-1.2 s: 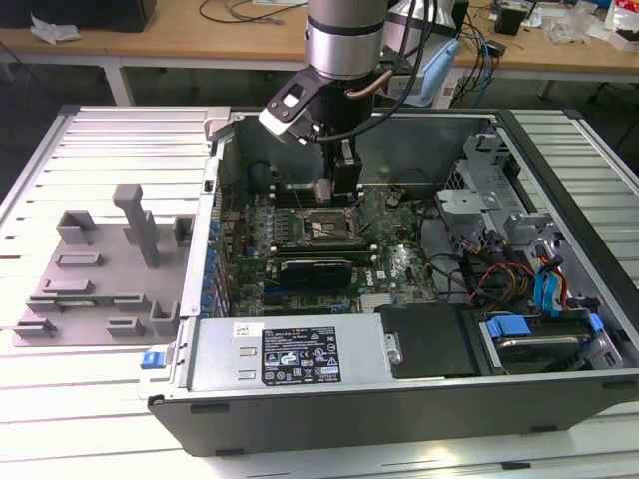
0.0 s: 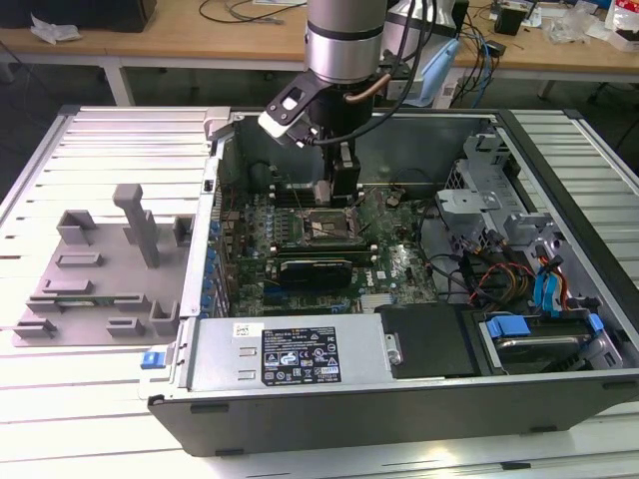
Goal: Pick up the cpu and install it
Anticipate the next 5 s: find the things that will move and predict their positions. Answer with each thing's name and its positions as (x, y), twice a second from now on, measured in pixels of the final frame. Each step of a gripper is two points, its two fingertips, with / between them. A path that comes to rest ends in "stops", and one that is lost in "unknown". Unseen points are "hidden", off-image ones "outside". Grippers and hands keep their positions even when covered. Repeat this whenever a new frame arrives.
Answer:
square silver CPU: (332, 192) (331, 193) (331, 195) (331, 197) (331, 199) (331, 201) (331, 204) (332, 207) (332, 212) stops
gripper: (336, 208)/(331, 186) (336, 211)/(331, 189) (336, 212)/(331, 190) (336, 213)/(331, 191) (336, 214)/(331, 193) (335, 216)/(330, 194) (336, 220)/(331, 198) (336, 224)/(331, 203) (335, 228)/(331, 206) stops

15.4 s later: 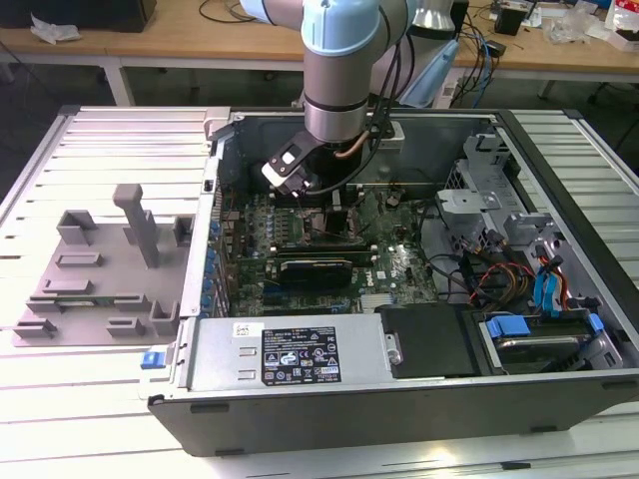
gripper: (332, 238)/(329, 218) (332, 239)/(329, 217) (332, 238)/(329, 214) (333, 233)/(329, 210) (333, 233)/(329, 210) (332, 228)/(330, 217) stops

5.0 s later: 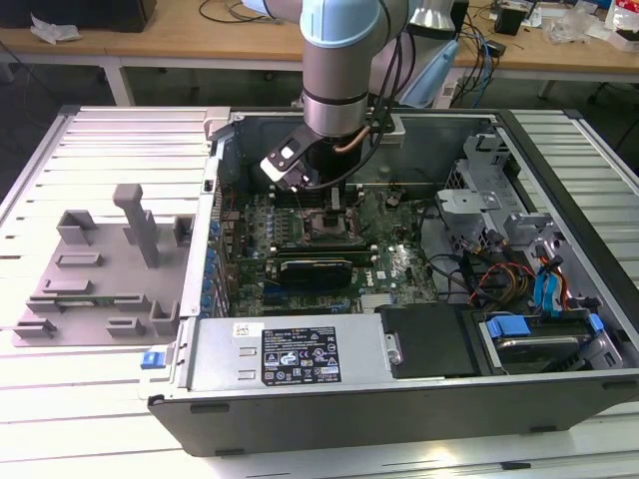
gripper: (330, 225)/(330, 225) (330, 221)/(330, 220) (331, 210)/(331, 210) (332, 207)/(331, 206) (332, 206)/(332, 206) (332, 206)/(332, 206) (332, 205)/(332, 205) stops

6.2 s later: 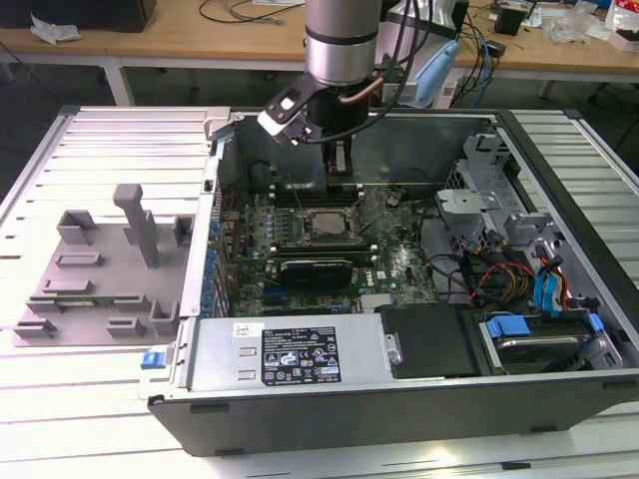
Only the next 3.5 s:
gripper: (333, 195)/(333, 195) (333, 191)/(333, 191) (334, 191)/(333, 191) (335, 191)/(335, 191) (340, 191)/(340, 191) (344, 191)/(344, 191) (348, 191)/(348, 191) (353, 191)/(353, 191)

